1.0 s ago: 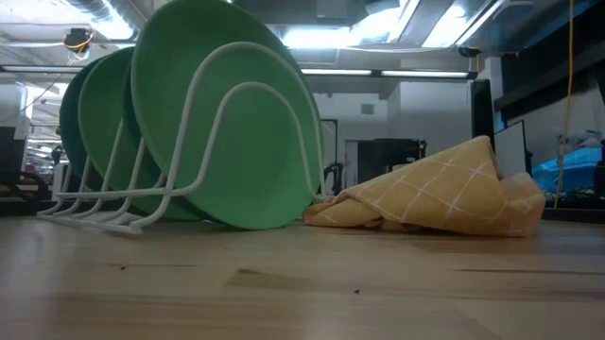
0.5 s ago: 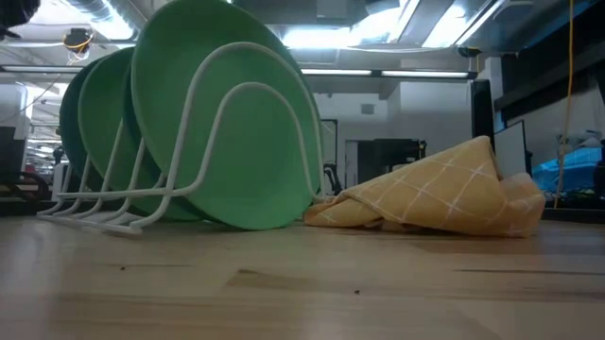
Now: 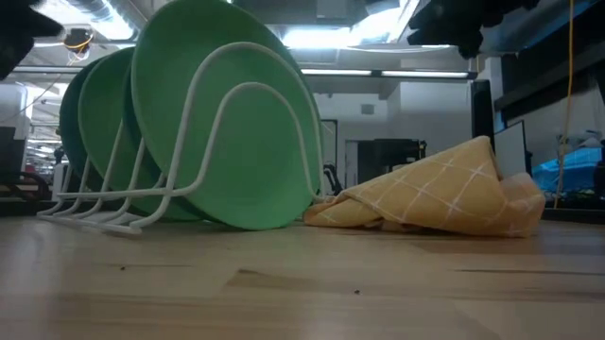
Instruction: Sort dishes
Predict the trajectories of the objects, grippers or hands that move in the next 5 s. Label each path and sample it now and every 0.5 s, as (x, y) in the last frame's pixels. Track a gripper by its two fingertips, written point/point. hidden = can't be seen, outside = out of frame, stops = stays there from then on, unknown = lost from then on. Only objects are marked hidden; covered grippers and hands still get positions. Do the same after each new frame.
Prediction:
white wire dish rack: (183, 148) (183, 148) (183, 148) (183, 148) (187, 149) (191, 150) (195, 150) (200, 151) stops
dark green plate: (202, 127) (202, 127) (202, 127) (202, 127) (204, 128) (205, 129) (209, 131) (214, 131) stops
light green plate: (152, 132) (152, 132) (152, 132) (152, 132) (158, 135) (163, 139) (169, 141) (174, 142) stops
dark green plate: (128, 135) (128, 135) (128, 135) (128, 135) (132, 136) (137, 138) (142, 139) stops
robot's left gripper: (63, 26)/(48, 3) outside outside outside outside (119, 37)/(102, 29) (139, 64)/(127, 57) (136, 91)/(123, 88) (132, 110)/(118, 109) stops
robot's right gripper: (408, 27)/(407, 41) outside outside/(455, 9) (468, 33)/(459, 51) (470, 68)/(462, 86) (469, 109)/(464, 122) (474, 133)/(470, 143) (479, 146)/(475, 155) stops

